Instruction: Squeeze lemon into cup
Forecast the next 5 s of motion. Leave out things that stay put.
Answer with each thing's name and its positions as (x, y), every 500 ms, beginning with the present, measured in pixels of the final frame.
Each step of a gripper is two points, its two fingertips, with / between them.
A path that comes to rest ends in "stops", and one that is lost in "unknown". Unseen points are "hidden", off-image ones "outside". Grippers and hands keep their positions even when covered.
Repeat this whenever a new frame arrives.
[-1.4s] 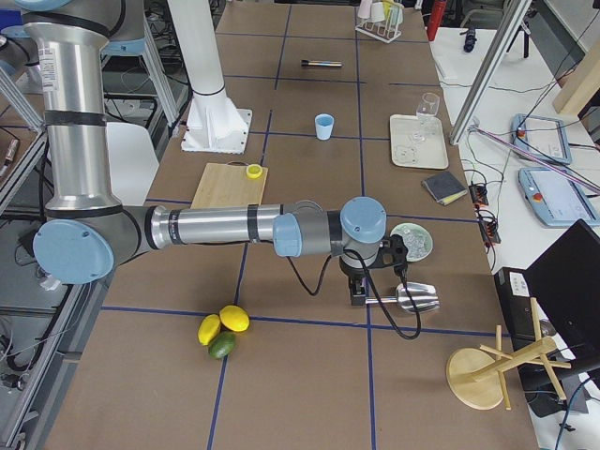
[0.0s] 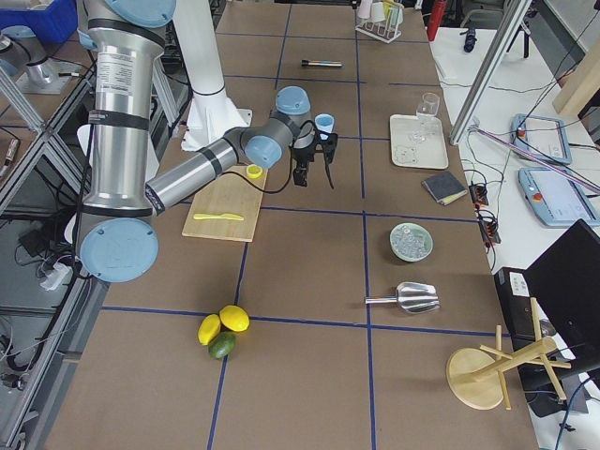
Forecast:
robot's left gripper: (357, 3)/(354, 10) (356, 15)/(353, 22) (355, 26)/(352, 34) (353, 32)/(350, 40) stops
robot's right gripper: (309, 162)/(303, 184) (280, 152)/(275, 171) (261, 150)/(256, 169) (253, 159)/(250, 177) (253, 161)/(250, 179) (254, 162)/(251, 180) (256, 163)/(252, 180) (257, 162)/(253, 179) (258, 163)/(255, 178) stops

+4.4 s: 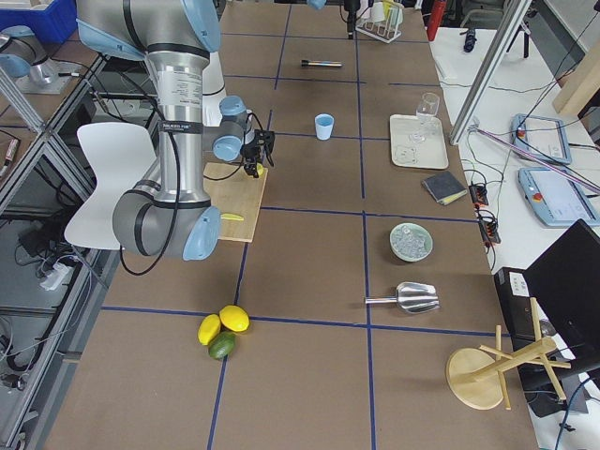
yellow lemon slice: (258, 170) (261, 166) (264, 163) (275, 154) (297, 138) (320, 121) (327, 116) (330, 114) (330, 112) (328, 112) hidden
robot's right gripper: (259, 166)/(256, 177) (261, 165)/(258, 176) (264, 162)/(261, 173) (272, 155)/(269, 165) (292, 138)/(288, 148) (319, 119)/(316, 129) (332, 112)/(329, 121) (333, 112)/(330, 121) (331, 112)/(328, 121) (328, 111)/(325, 121) (328, 108)/(324, 121)

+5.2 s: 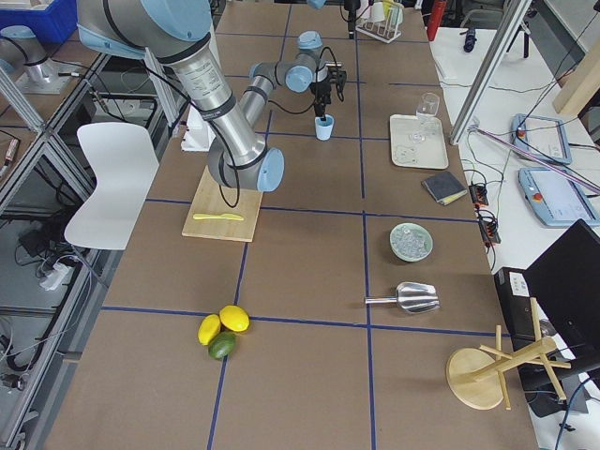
metal muddler with black tip: (322, 64) (322, 64) (322, 64) (322, 64) (322, 64) (322, 64) (322, 63) (322, 61) (322, 59) (338, 48) (352, 41)
robot's left gripper: (353, 31)/(351, 39) (347, 40)/(345, 48) (336, 49)/(333, 58) (331, 55)/(328, 64) (330, 57)/(328, 66) (330, 57)/(328, 66) (329, 58)/(328, 67) (328, 62)/(328, 67) (329, 61)/(329, 64) (344, 47)/(343, 50) (368, 31)/(368, 35)
robot's right gripper: (328, 107)/(323, 121) (333, 109)/(328, 125) (345, 126)/(342, 144) (361, 147)/(363, 166) (369, 170)/(375, 193) (369, 177)/(375, 200) (369, 178)/(375, 202) (368, 180)/(373, 204) (366, 182)/(371, 207) (355, 205)/(360, 232) (337, 230)/(340, 259)

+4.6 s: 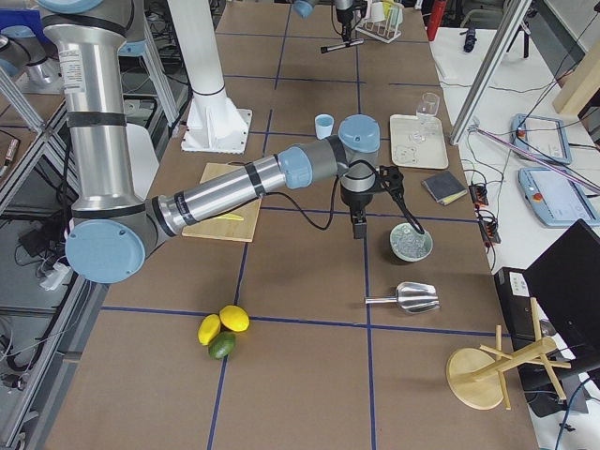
metal muddler with black tip: (342, 46) (354, 40) (366, 34) (375, 29) (362, 37) (348, 48) (332, 60) (324, 69) (326, 73) (327, 77) (328, 82)
robot's left gripper: (350, 43)/(349, 47) (371, 31)/(370, 35) (383, 26)/(382, 30) (384, 20)/(382, 22) (370, 29)/(367, 30) (355, 41)/(353, 41) (331, 56)/(329, 57) (328, 59)/(326, 62) (329, 68)/(327, 71) (331, 68)/(329, 71) (332, 73)/(330, 77)
robot's right gripper: (352, 211)/(356, 238) (335, 231)/(338, 260) (326, 248)/(328, 279) (323, 268)/(324, 300) (340, 269)/(341, 302) (344, 269)/(343, 303) stops

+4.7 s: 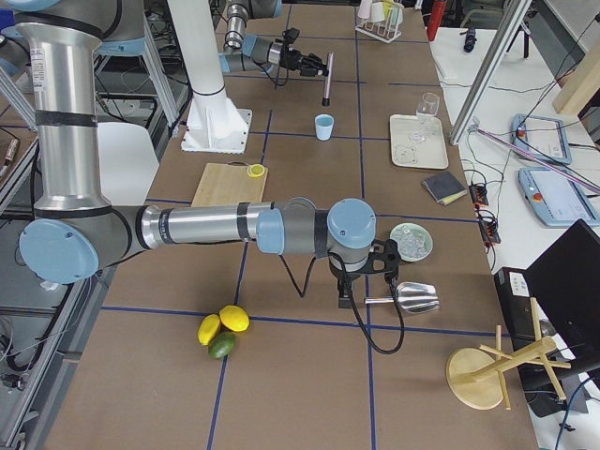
metal muddler with black tip: (328, 79) (329, 84) (329, 90) (330, 95) (330, 100) (330, 104) (330, 107) (330, 95) (329, 77) (332, 62) (341, 53)
robot's left gripper: (332, 70)/(330, 73) (332, 76)/(330, 80) (333, 81)/(331, 85) (334, 86)/(332, 90) (334, 90)/(332, 94) (334, 96)/(332, 100) (334, 99)/(332, 103) (334, 94)/(331, 97) (333, 72)/(330, 76) (337, 46)/(334, 51) (348, 41)/(344, 45)

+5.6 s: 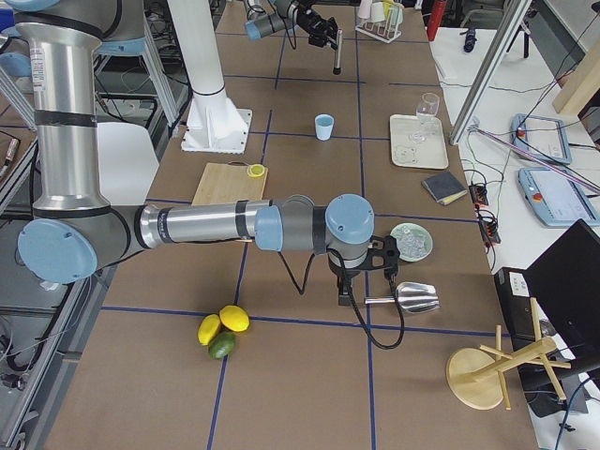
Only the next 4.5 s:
metal muddler with black tip: (337, 52) (338, 35) (339, 19) (337, 13) (333, 22) (328, 31) (324, 39) (321, 48) (321, 57) (321, 62)
robot's left gripper: (343, 43)/(338, 48) (336, 33)/(332, 37) (346, 7)/(341, 10) (343, 11)/(339, 13) (337, 20)/(335, 22) (334, 32)/(333, 34) (330, 40)/(330, 43) (328, 49)/(327, 52) (328, 60)/(328, 63) (328, 62)/(327, 65)
robot's right gripper: (344, 263)/(344, 297) (341, 274)/(340, 308) (336, 278)/(335, 312) (337, 276)/(336, 310) (338, 275)/(337, 309) (338, 275)/(338, 309) stops

